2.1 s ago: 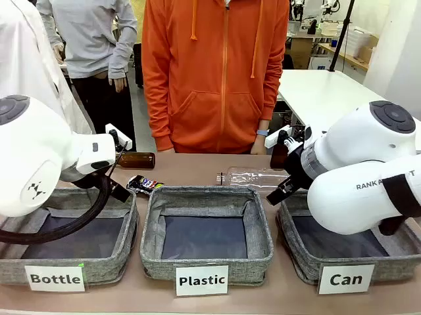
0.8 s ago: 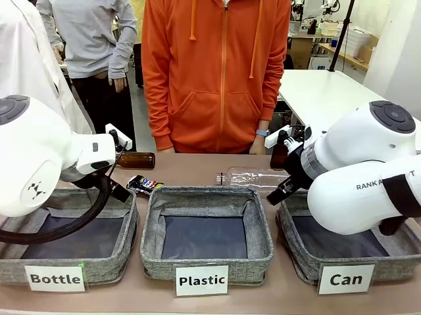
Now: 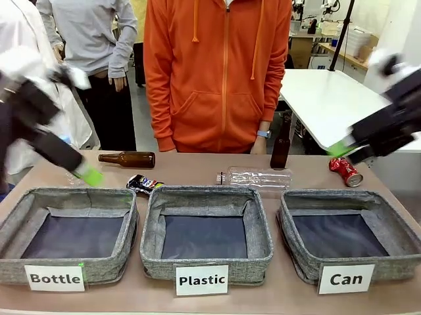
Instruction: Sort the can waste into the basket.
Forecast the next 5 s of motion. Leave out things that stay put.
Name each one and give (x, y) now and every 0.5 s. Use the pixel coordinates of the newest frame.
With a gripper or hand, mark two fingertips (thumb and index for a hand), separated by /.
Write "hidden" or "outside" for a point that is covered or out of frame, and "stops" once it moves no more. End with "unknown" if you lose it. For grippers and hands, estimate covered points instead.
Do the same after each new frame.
dark brown glass bottle: (282, 142) (282, 142) (282, 142) (281, 143) (280, 144) (251, 126) (227, 117) (216, 123) (169, 160) (123, 198) (86, 229)
hand on the left: (176, 165)/(171, 175) (176, 165)/(171, 175) (176, 165)/(171, 175) (175, 165)/(170, 175) (175, 165)/(170, 175) (177, 165)/(172, 174) (199, 135)/(196, 144) (213, 112)/(207, 135) (172, 149)/(158, 168) (130, 185)/(109, 202) (107, 200)/(84, 214)
hand on the right: (251, 157)/(256, 167) (252, 157)/(257, 167) (251, 154)/(256, 163) (268, 129)/(283, 127) (280, 142)/(284, 150) (252, 127)/(241, 131) (221, 114)/(220, 126) (217, 116)/(210, 134) (228, 129)/(225, 143) (239, 143)/(240, 153) (249, 154)/(253, 161)
robot's left gripper: (97, 181)/(85, 173) outside outside outside outside outside outside outside outside outside outside
robot's right gripper: (348, 165)/(331, 155) outside outside outside outside (401, 150)/(373, 144) outside (400, 151)/(374, 146) (377, 155)/(350, 154) (374, 158)/(348, 158) (362, 157)/(338, 161)

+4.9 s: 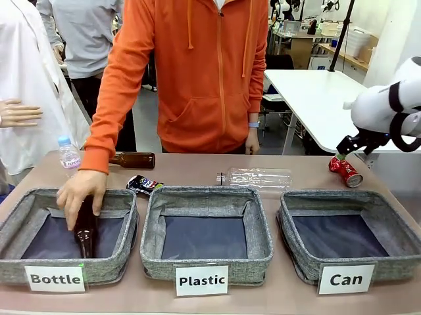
large clear plastic bottle: (255, 180) (255, 180) (255, 180) (255, 180) (255, 180) (255, 180) (255, 180) (255, 180) (251, 176) (245, 171) (236, 159)
crushed red can: (345, 171) (345, 171) (345, 171) (345, 171) (345, 171) (344, 171) (354, 157) (374, 169) (371, 199) (353, 228) (341, 236)
hand on the left: (97, 214)/(70, 229) (149, 142)/(139, 152) (184, 156)/(180, 166) (173, 161)/(169, 170) (164, 164)/(160, 173) (165, 164)/(161, 173) (171, 165)/(166, 174) (177, 165)/(172, 174) stops
hand on the right: (247, 154)/(252, 160) (253, 154)/(258, 163) (262, 157)/(266, 167) (252, 156)/(257, 164) (244, 154)/(249, 162) (245, 154)/(250, 162) (241, 147)/(243, 156) (236, 148)/(241, 156) (233, 153)/(243, 165) (228, 155)/(242, 175) (227, 145)/(234, 172)
robot's right gripper: (364, 157)/(340, 161) (361, 163)/(337, 168) (357, 170)/(333, 174) (358, 175)/(335, 179) (344, 177)/(340, 177) (345, 176)/(337, 177) (349, 166)/(342, 168) (371, 162)/(366, 166) (381, 213)/(387, 221) (382, 199)/(402, 224) (377, 194)/(394, 217)

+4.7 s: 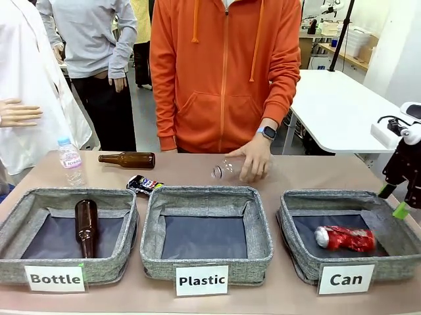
large clear plastic bottle: (243, 169) (231, 153) (222, 148) (225, 182) (220, 210) (216, 224) (213, 238) (211, 247) stops
crushed red can: (345, 239) (338, 234) (333, 231) stops
hand on the left: (178, 164)/(172, 173) (177, 163)/(171, 172) (175, 161)/(170, 171) (173, 158)/(168, 168) (172, 157)/(168, 167) (169, 160)/(165, 169) (166, 163)/(162, 172) (165, 164)/(161, 174) (169, 164)/(164, 173) (172, 163)/(168, 173) (191, 146)/(184, 150)
hand on the right: (226, 156)/(242, 179) (228, 138)/(229, 167) (235, 135)/(222, 166) (252, 179)/(234, 199) (253, 192)/(242, 210) (251, 178)/(245, 192) (248, 163)/(249, 174) (246, 155)/(251, 164) (247, 156)/(251, 165) (247, 157)/(252, 166) (254, 160)/(259, 169)
robot's left gripper: outside outside outside outside outside outside outside (49, 136)/(20, 155) (86, 140)/(55, 149) (109, 149)/(79, 148) (118, 143)/(104, 129)
robot's right gripper: (380, 198)/(397, 220) (373, 189)/(389, 210) (411, 165)/outside outside outside stops

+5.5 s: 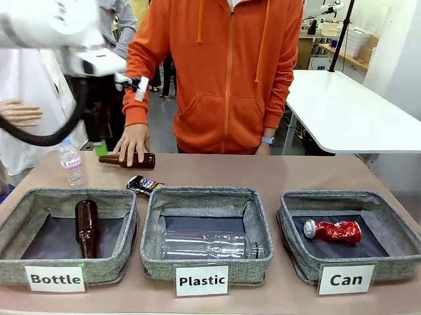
dark brown glass bottle: (87, 229) (87, 229) (87, 229) (87, 229) (87, 229) (89, 229) (94, 228) (97, 227) (100, 227) stops
brown glass bottle: (129, 160) (130, 161) (121, 163) (112, 165) (78, 198) (50, 231) (54, 232) stops
hand on the left: (141, 161)/(130, 165) (141, 167)/(130, 169) (133, 158)/(130, 164) (125, 149)/(129, 159) (93, 181)/(85, 191) (71, 215)/(46, 223) (87, 206)/(62, 218) (115, 187)/(97, 198) (142, 168)/(132, 178) (161, 158)/(155, 167) (165, 162)/(161, 171)
hand on the right: (256, 161)/(261, 170) (255, 160)/(259, 169) (253, 159)/(258, 168) (251, 158)/(256, 168) (251, 156)/(256, 165) (251, 154)/(256, 164) (250, 155)/(255, 164) (246, 155)/(251, 163) (243, 154)/(247, 163) stops
robot's left gripper: (103, 153)/(109, 137) outside/(16, 176) outside outside outside outside outside outside (90, 140)/(85, 128) (127, 157)/(122, 142) (129, 154)/(128, 135)

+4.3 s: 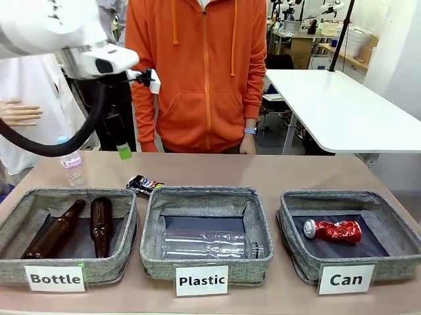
small water bottle with blue cap: (71, 163) (71, 163) (71, 163) (71, 163) (71, 163) (71, 163) (96, 143) (159, 144) (194, 203) (205, 221) (212, 227)
hand on the left: (159, 156)/(153, 166) (163, 160)/(159, 170) (168, 164)/(164, 173) (126, 156)/(123, 157) (84, 147)/(82, 142) (76, 161)/(58, 161) (100, 141)/(85, 152) (165, 137)/(149, 155) (207, 146)/(196, 182) (204, 148)/(197, 174) (192, 146)/(187, 155)
hand on the right: (241, 154)/(245, 163) (241, 156)/(246, 164) (242, 157)/(247, 166) (247, 158)/(252, 167) (252, 159)/(257, 169) (253, 158)/(258, 167) (253, 159)/(257, 168) (252, 159)/(257, 169) (253, 158)/(258, 167) (251, 158)/(255, 167) (247, 158)/(252, 167)
robot's left gripper: (127, 157)/(122, 141) (127, 154)/(122, 138) (128, 166)/(142, 144) (125, 175)/(149, 155) (138, 180)/(154, 158) (92, 188)/(122, 166) outside outside (13, 184)/(35, 154) (76, 161)/(93, 141) outside/(11, 167)

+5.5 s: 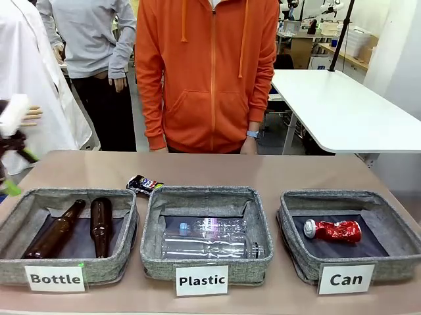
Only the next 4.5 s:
crushed black Pepsi can: (145, 186) (145, 186) (145, 186) (145, 186) (145, 186) (145, 186) (147, 185) (150, 182) (150, 175) (147, 163)
hand on the left: (168, 160)/(164, 169) (170, 163)/(165, 173) (169, 165)/(164, 174) (173, 164)/(168, 173) (176, 163)/(172, 172) (181, 163)/(176, 172) (190, 164)/(185, 174) (196, 164)/(191, 173) (192, 163)/(187, 172) (182, 164)/(178, 174)
hand on the right: (241, 156)/(245, 165) (241, 155)/(245, 164) (242, 160)/(247, 169) (246, 159)/(250, 168) (250, 158)/(254, 167) (254, 157)/(259, 166) (264, 160)/(269, 169) (271, 163)/(275, 172) (268, 164)/(272, 173) (261, 162)/(266, 171)
robot's left gripper: (18, 191)/(38, 161) (97, 156)/(111, 137) (139, 168)/(151, 152) (145, 186)/(158, 171) (146, 194)/(158, 180) (143, 201)/(155, 187) (143, 198)/(152, 189) (146, 196)/(151, 190) (148, 191)/(148, 191) (146, 177)/(146, 177)

